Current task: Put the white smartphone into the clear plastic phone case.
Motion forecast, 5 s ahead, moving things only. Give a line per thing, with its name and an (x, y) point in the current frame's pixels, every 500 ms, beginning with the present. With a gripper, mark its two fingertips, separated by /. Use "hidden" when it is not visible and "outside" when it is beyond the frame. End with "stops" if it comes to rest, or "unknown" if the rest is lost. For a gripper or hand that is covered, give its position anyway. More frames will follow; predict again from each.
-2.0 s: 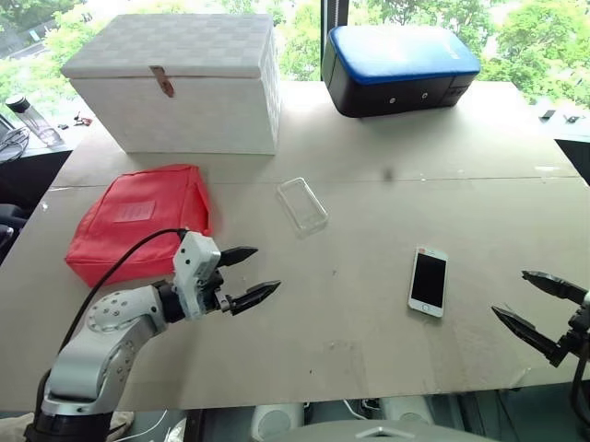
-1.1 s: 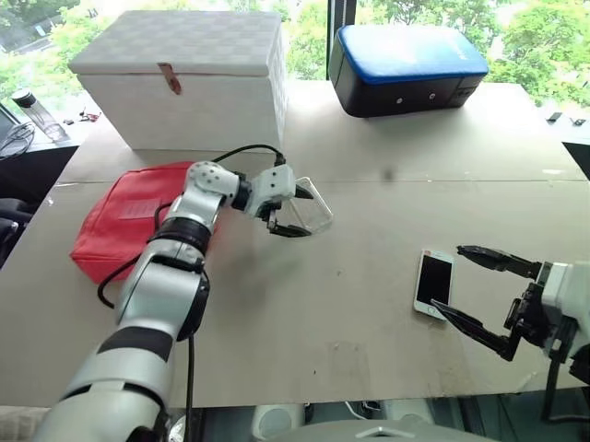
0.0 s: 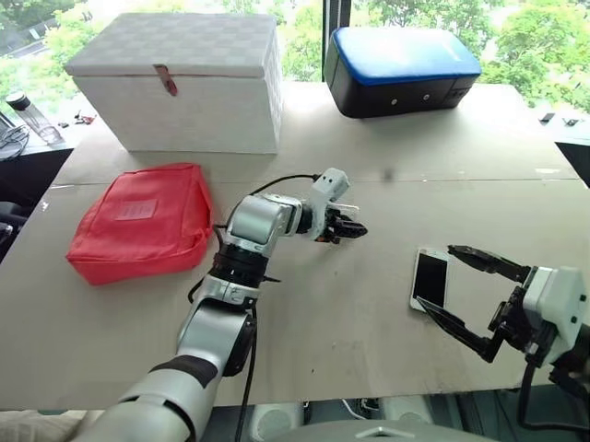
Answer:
clear plastic phone case: (329, 217) (335, 220) (336, 240) (332, 245) (326, 251) (323, 255) (321, 255) (313, 256) stops
white smartphone: (430, 281) (436, 285) (429, 282) (429, 282) (429, 282) (429, 282) (427, 281) (420, 277) (407, 251) (386, 224) (352, 247)
left gripper: (368, 231)/(361, 227) (338, 237)/(335, 216) (341, 250)/(336, 244) (333, 262)/(328, 243) (323, 276)/(317, 241) (309, 270)/(303, 224) (309, 257)/(305, 211) (310, 256)/(306, 212) (305, 257)/(298, 213) (297, 262)/(282, 222) (277, 272)/(257, 236)
right gripper: (416, 296)/(448, 248) (430, 301)/(463, 255) (442, 299)/(478, 260) (442, 286)/(480, 256) (434, 279)/(473, 256) (423, 277)/(462, 265) (414, 281)/(447, 272) (400, 279)/(435, 271) (393, 259)/(418, 241) (381, 240)/(386, 209) (356, 262)/(348, 230)

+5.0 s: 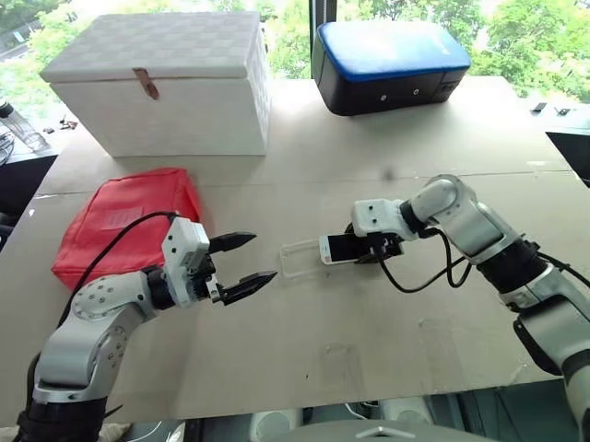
white smartphone: (352, 247) (344, 242) (341, 244) (332, 249) stops
left gripper: (277, 272)/(257, 236) (276, 279)/(255, 243) (272, 282)/(251, 245) (271, 283)/(251, 245) (273, 285)/(252, 247) (274, 286)/(253, 248) (274, 286)/(253, 248) (274, 286)/(253, 248) (272, 285)/(255, 254) (271, 280)/(262, 264) (274, 274)/(272, 271)
right gripper: (356, 262)/(348, 230) (347, 257)/(340, 227) (345, 258)/(338, 228) (337, 263)/(330, 234) (336, 261)/(329, 232) (331, 258)/(326, 231) (321, 255)/(317, 233) (311, 252)/(308, 235) (323, 249)/(322, 238) (353, 241)/(353, 234) (380, 237)/(380, 232)

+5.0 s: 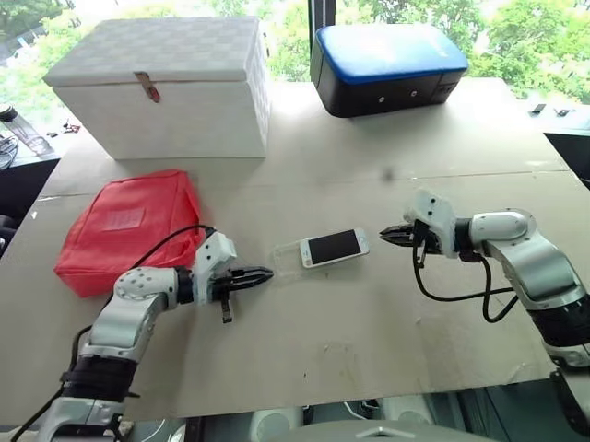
clear plastic phone case: (307, 257) (314, 252) (311, 247) (312, 243) stops
white smartphone: (334, 248) (324, 249) (314, 246) (314, 242) stops
left gripper: (274, 274)/(272, 271) (280, 263)/(278, 260) stops
right gripper: (380, 237)/(380, 232) (357, 242)/(358, 238) (348, 247)/(348, 242) (346, 247)/(346, 242) (345, 249)/(345, 244) (325, 251)/(325, 247) (301, 257)/(301, 253) (274, 247)/(274, 242) (277, 247)/(277, 242) (280, 247)/(281, 242) (286, 244)/(286, 239)

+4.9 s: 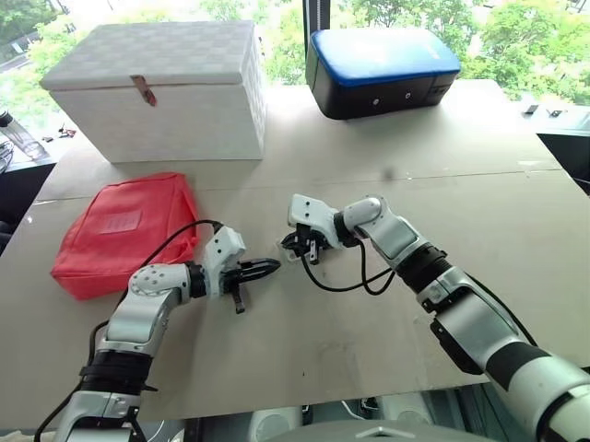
clear plastic phone case: (312, 241) (313, 241) (314, 240) (312, 245) (310, 254) (313, 254) (313, 254) (312, 256) stops
white smartphone: (313, 240) (314, 240) (315, 240) (312, 243) (310, 252) (313, 252) (313, 253) (312, 254) stops
left gripper: (281, 264)/(279, 262) (283, 261)/(281, 258) (284, 257)/(282, 255) (282, 255)/(280, 252) (281, 247)/(279, 244) (303, 229)/(301, 226) (310, 252)/(309, 249) (309, 256)/(307, 253) (309, 258)/(307, 254) (309, 257)/(307, 253) (308, 262)/(306, 258)
right gripper: (281, 246)/(281, 241) (307, 236)/(307, 231) (332, 225)/(333, 221) (342, 229)/(342, 226) (349, 247)/(349, 243) (362, 232)/(363, 227) (335, 243)/(336, 240) (335, 248)/(336, 245) (337, 243)/(337, 239) (332, 258)/(333, 253) (328, 268)/(329, 264)

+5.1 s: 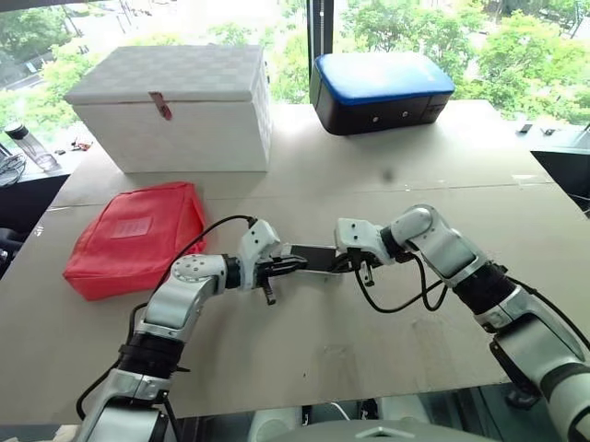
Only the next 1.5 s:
left gripper: (308, 263)/(306, 260) (294, 242)/(283, 236) (280, 221)/(261, 213) (268, 223)/(241, 208)
right gripper: (327, 270)/(328, 266) (349, 262)/(359, 249) (371, 254)/(390, 233) (399, 261)/(427, 230)

